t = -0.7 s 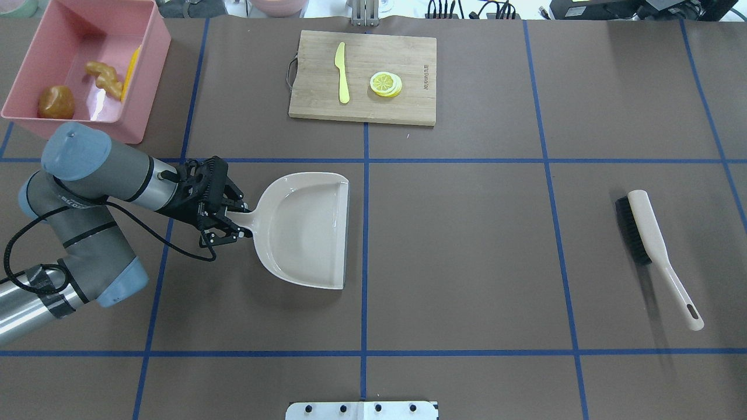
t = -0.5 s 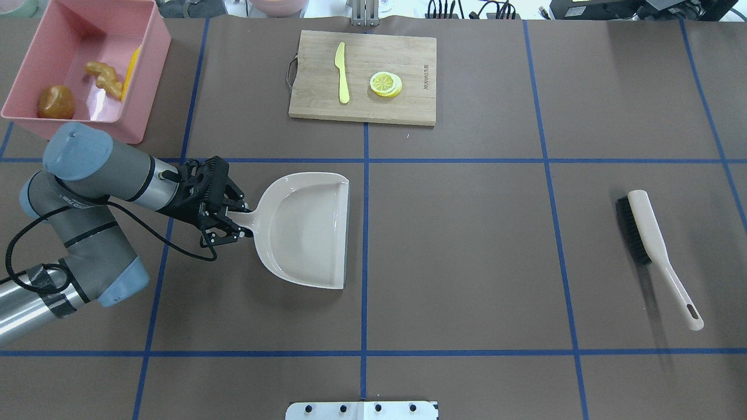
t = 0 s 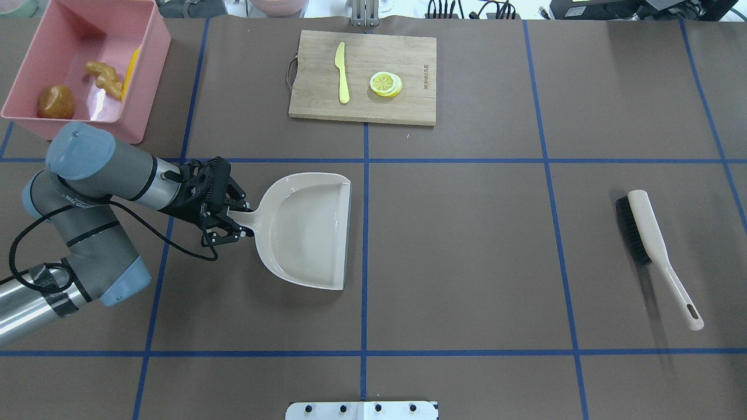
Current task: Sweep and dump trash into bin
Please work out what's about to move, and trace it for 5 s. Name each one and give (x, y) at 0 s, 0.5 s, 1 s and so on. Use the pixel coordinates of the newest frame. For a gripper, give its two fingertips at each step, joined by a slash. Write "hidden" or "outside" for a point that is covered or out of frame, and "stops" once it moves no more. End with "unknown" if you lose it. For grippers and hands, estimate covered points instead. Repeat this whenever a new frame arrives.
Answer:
robot's left gripper: (257, 219)/(255, 235) (257, 213)/(251, 240) (243, 195)/(235, 238) (199, 144)/(202, 190) (133, 86)/(156, 130) (65, 101)/(100, 131) outside outside outside outside outside

